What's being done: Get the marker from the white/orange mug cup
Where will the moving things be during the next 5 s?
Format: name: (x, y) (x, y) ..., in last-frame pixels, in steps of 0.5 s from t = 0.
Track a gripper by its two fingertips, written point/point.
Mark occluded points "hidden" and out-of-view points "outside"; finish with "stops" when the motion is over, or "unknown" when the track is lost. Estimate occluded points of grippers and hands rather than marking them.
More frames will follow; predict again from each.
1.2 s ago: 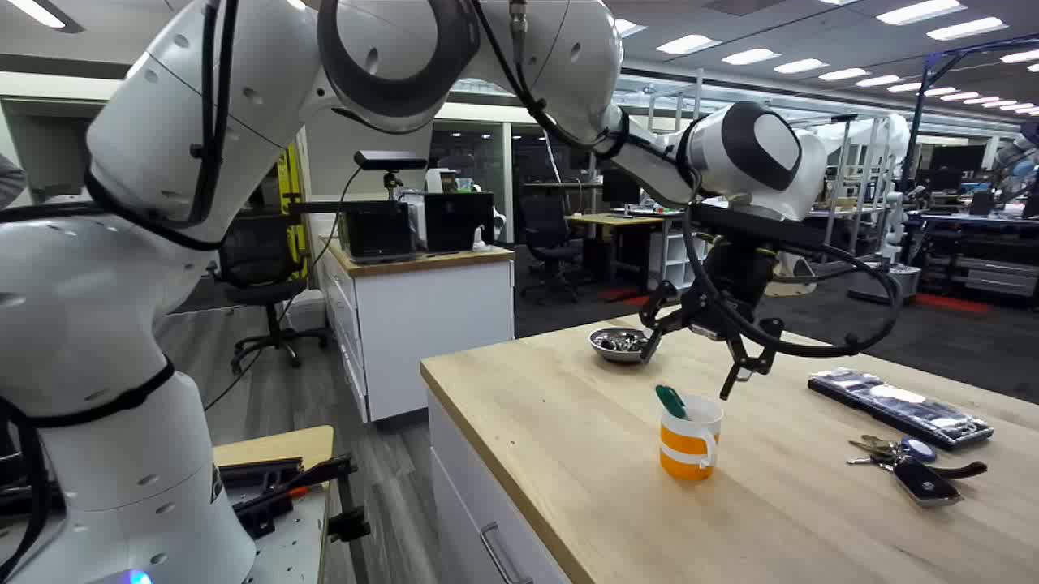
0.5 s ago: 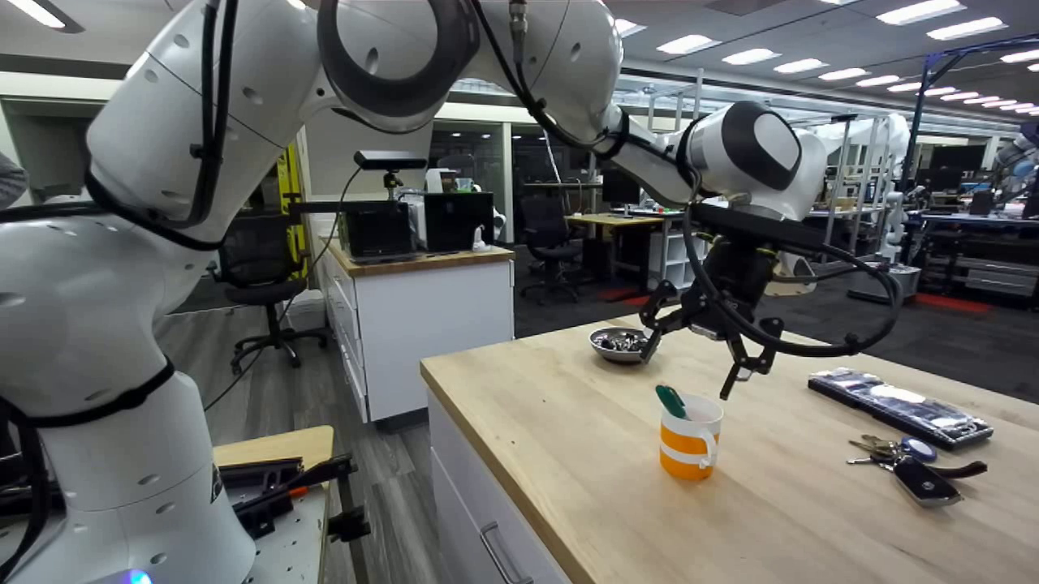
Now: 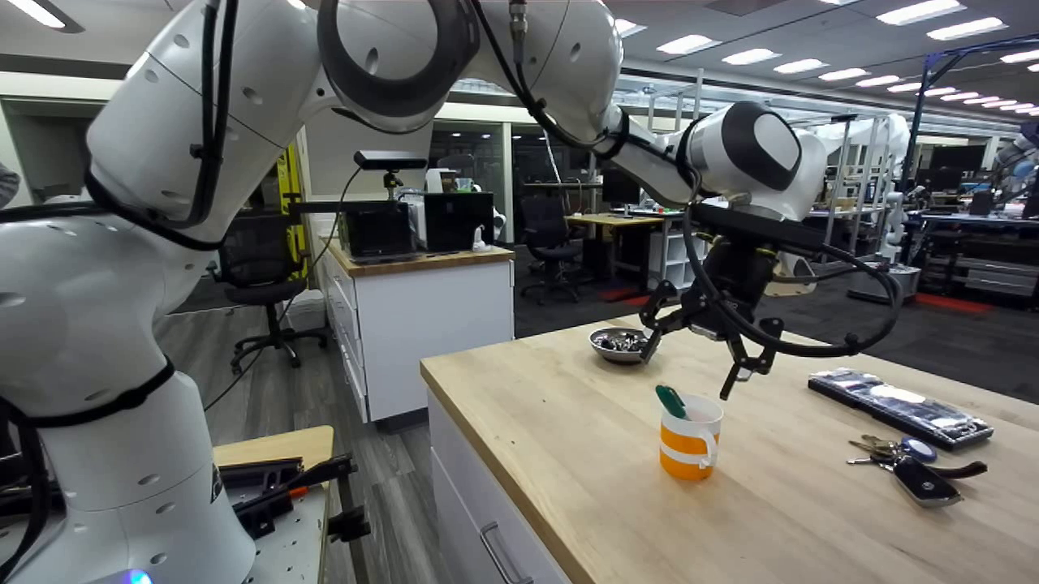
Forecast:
green-capped marker: (682, 419) (682, 419) (682, 419) (682, 419) (682, 419) (682, 419) (682, 419) (682, 419) (686, 419) (693, 419) (693, 376)
gripper: (720, 398)/(647, 365) (723, 393)/(650, 361) (722, 377)/(650, 349) (705, 383)/(637, 354) (699, 395)/(632, 364) (690, 407)/(624, 374) (684, 419)/(619, 383) (685, 437)/(625, 403) (686, 427)/(656, 412) (690, 413)/(672, 405) (691, 376)/(673, 370)

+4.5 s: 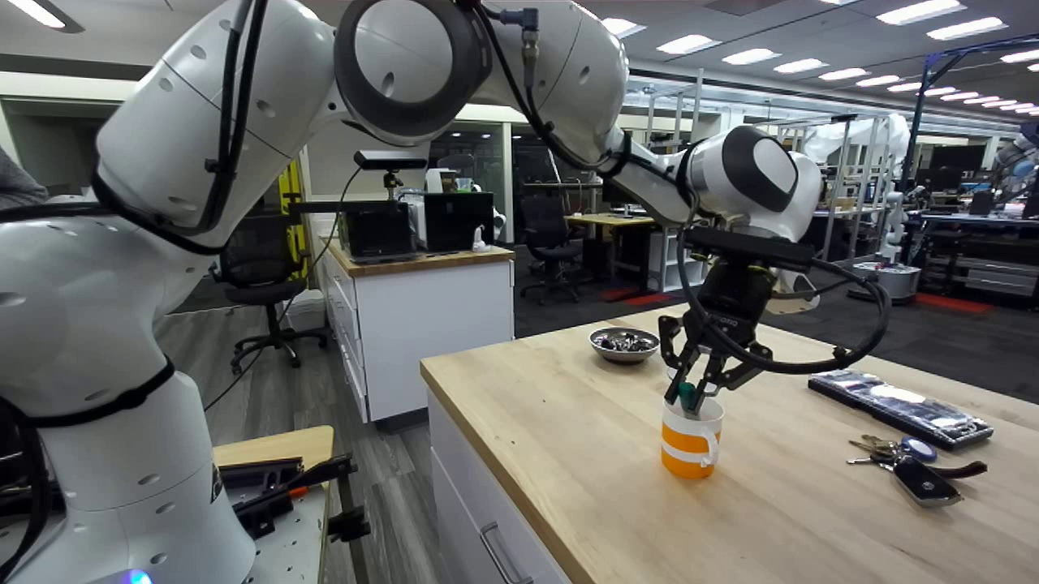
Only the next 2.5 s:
green-capped marker: (693, 419) (693, 373) (685, 341) (665, 331) (641, 342) (612, 373)
gripper: (690, 413)/(672, 405) (692, 372)/(673, 366) (693, 322)/(674, 318) (656, 314)/(641, 309) (639, 342)/(627, 338) (591, 370)/(580, 365)

